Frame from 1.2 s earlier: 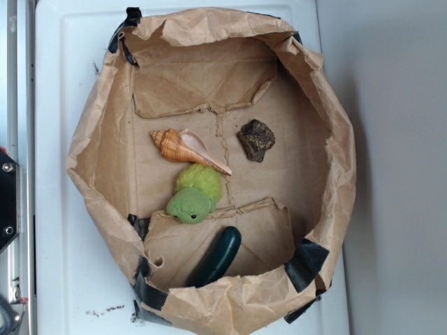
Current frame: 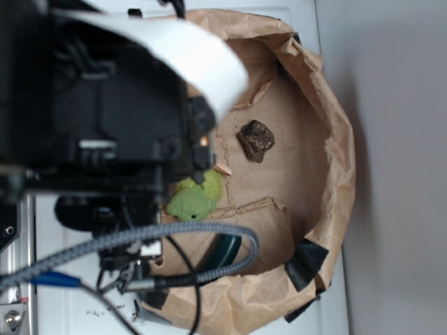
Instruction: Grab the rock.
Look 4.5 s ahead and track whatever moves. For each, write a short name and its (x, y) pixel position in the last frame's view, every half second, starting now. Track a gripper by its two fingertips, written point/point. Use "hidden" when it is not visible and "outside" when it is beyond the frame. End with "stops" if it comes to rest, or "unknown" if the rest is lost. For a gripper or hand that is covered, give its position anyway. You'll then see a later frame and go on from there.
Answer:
orange spiral seashell: (186, 149) (186, 149) (186, 149) (187, 148) (189, 148) (189, 147) (183, 143) (175, 137) stops
black robot gripper: (140, 127)/(140, 211) (184, 119)/(186, 198) (228, 112)/(232, 185) (252, 112)/(255, 181) (261, 112)/(264, 181) (259, 111)/(264, 179) (256, 106)/(263, 170) (254, 100)/(263, 160) (261, 115)/(266, 162) (263, 122)/(267, 154)

